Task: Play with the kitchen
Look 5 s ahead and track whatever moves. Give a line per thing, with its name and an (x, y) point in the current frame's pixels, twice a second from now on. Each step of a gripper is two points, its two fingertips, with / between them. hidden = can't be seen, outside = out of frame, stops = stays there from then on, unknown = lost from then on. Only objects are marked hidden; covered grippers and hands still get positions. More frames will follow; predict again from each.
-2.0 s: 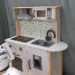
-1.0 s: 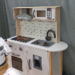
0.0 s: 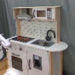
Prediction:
gripper: (4, 35)/(9, 40) (3, 33)/(9, 37) (3, 32)/(9, 35) (3, 31)/(9, 33) (4, 30)/(10, 31) (5, 28)/(11, 29) (11, 26)/(16, 26) (16, 23)/(21, 24) (18, 21)/(23, 22) (19, 18)/(24, 19) (19, 15)/(25, 16)

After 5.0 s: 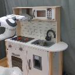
gripper: (19, 15)/(25, 16) (21, 13)/(26, 14) (26, 15)/(31, 15) (30, 17)/(36, 17) (32, 16)/(37, 17) (32, 17)/(38, 17) (32, 16)/(37, 16) (33, 16)/(35, 16) (33, 16)/(33, 16) (32, 16)/(32, 16) (32, 16)/(32, 16)

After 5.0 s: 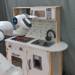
gripper: (32, 16)/(32, 16) (31, 17)/(31, 17) (30, 16)/(31, 16) (26, 14)/(33, 15) (21, 12)/(27, 12) (12, 11)/(19, 11) (8, 9)/(15, 9) (7, 8)/(14, 9) (6, 8)/(13, 9) (6, 7)/(13, 8) (6, 7)/(13, 9)

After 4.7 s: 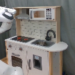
gripper: (6, 7)/(13, 8) (6, 7)/(13, 9) (7, 7)/(13, 11) (7, 8)/(13, 12) (8, 9)/(13, 13) (8, 9)/(13, 14) (9, 10)/(13, 15) (9, 10)/(14, 16) (11, 10)/(14, 17) (13, 11)/(16, 18) (14, 11)/(17, 18)

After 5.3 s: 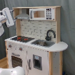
gripper: (14, 11)/(16, 18) (13, 10)/(16, 17) (15, 14)/(15, 14) (17, 13)/(17, 13) (19, 13)/(19, 13) (20, 13)/(20, 13) (29, 14)/(29, 14) (33, 15)/(33, 15) (33, 15)/(33, 15) (33, 16)/(33, 16) (33, 17)/(33, 17)

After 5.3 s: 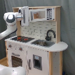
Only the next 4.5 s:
gripper: (33, 16)/(33, 16) (33, 14)/(33, 18) (31, 12)/(31, 19) (24, 12)/(25, 20) (20, 12)/(21, 20) (18, 13)/(19, 21) (18, 12)/(20, 20) (24, 12)/(25, 21) (30, 11)/(31, 20) (34, 17)/(34, 17)

